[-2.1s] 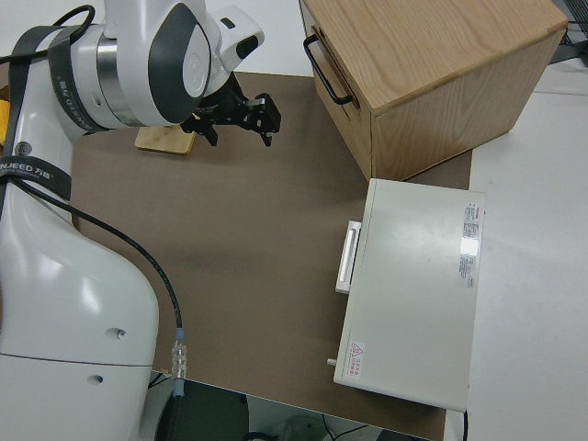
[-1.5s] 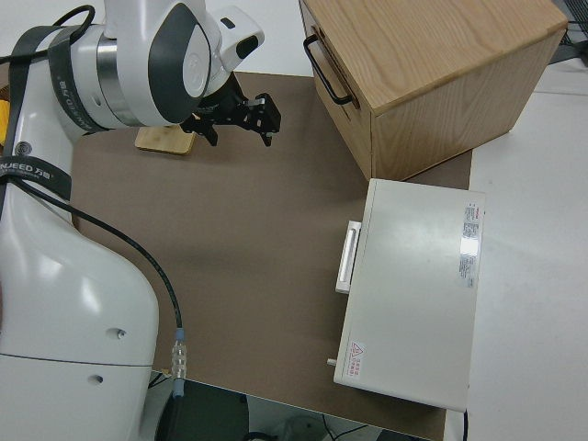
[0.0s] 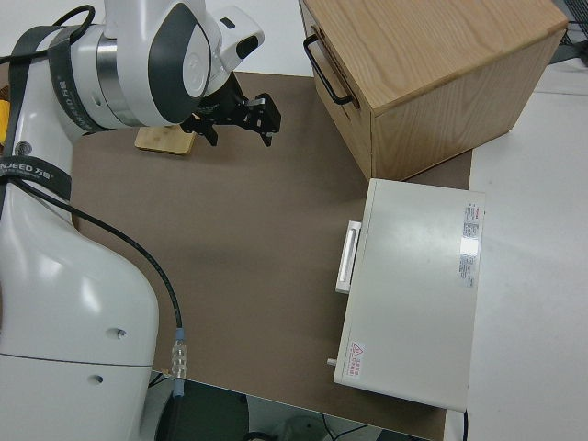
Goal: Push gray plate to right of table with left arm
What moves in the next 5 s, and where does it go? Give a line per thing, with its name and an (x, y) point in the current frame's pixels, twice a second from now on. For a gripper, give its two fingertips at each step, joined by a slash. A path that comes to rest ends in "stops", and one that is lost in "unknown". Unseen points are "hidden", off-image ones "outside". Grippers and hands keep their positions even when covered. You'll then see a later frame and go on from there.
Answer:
gray plate: hidden hidden hidden hidden hidden hidden hidden hidden hidden (84, 228) (115, 236)
left gripper: outside outside outside outside outside outside outside outside outside (57, 223)/(57, 229) (86, 232)/(85, 237)

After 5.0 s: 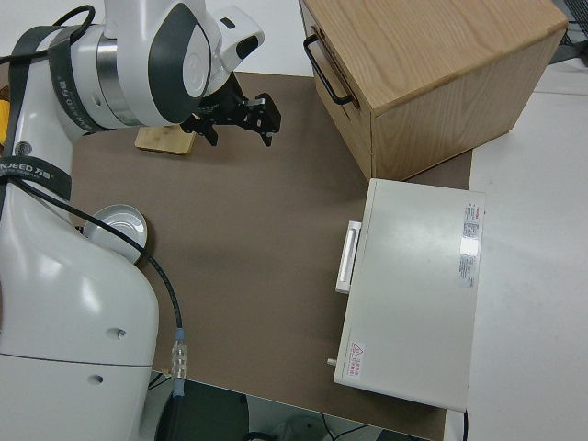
gray plate: (115, 236) (144, 245) (173, 254) (195, 257) (209, 258) (216, 259) stops
left gripper: (86, 232)/(85, 237) (116, 242)/(114, 247) (144, 252)/(142, 257) (166, 253)/(163, 258) (183, 253)/(180, 258) (197, 253)/(193, 257) (204, 251)/(200, 255) (192, 242)/(184, 246) (138, 215)/(106, 219) outside outside

